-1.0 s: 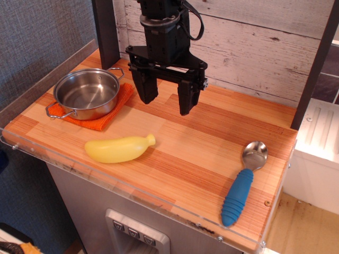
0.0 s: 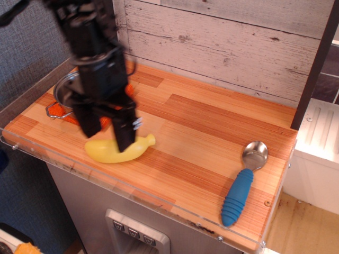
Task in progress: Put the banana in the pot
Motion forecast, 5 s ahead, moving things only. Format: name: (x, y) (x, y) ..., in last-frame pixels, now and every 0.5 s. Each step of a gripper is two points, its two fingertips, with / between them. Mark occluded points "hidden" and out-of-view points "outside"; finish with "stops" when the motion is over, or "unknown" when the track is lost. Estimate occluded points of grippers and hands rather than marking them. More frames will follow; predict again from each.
yellow toy banana: (119, 150) (119, 150) (119, 150) (118, 150) (113, 150) (112, 153) (102, 137) (98, 109) (94, 81) (100, 89) (99, 93)
black robot gripper: (92, 134)/(124, 149) (118, 135)/(144, 153) (130, 130)/(153, 150) (115, 131)/(138, 149) (115, 144)/(139, 164) (122, 146)/(140, 160) (111, 125)/(131, 135) (104, 99)/(124, 106) (97, 72)/(116, 76) (95, 74)/(119, 75) (83, 60)/(117, 60)

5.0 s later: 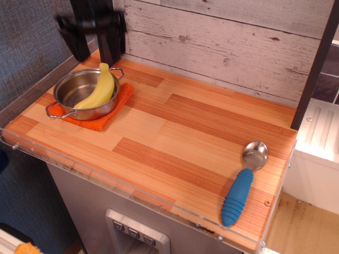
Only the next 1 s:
black robot gripper: (83, 60)/(117, 60) (108, 67)/(149, 70) (118, 87)/(155, 99)

